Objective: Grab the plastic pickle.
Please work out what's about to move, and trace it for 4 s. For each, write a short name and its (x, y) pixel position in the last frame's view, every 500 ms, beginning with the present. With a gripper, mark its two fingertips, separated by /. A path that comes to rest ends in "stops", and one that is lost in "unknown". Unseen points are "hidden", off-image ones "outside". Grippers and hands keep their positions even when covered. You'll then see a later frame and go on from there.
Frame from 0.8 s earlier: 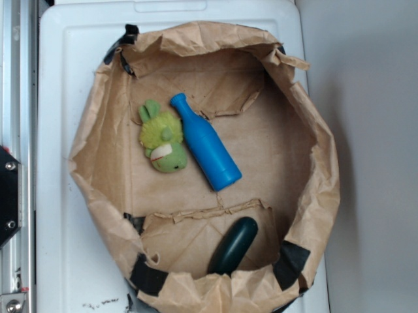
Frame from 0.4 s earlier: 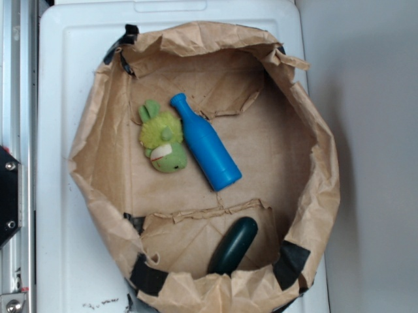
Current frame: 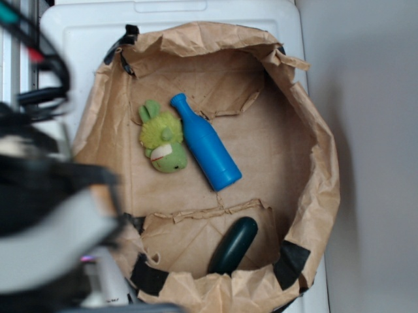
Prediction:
dark green plastic pickle: (233, 248) hidden (233, 248) (233, 248) (233, 248) (233, 248) hidden hidden (215, 231)
black robot gripper: (42, 222)/(98, 264) (157, 214)/(220, 253) (186, 205)/(248, 248) (192, 212)/(251, 249) (197, 218)/(253, 250) (203, 224)/(256, 251) (219, 238)/(251, 256) (210, 235)/(240, 249) (202, 221)/(232, 232)

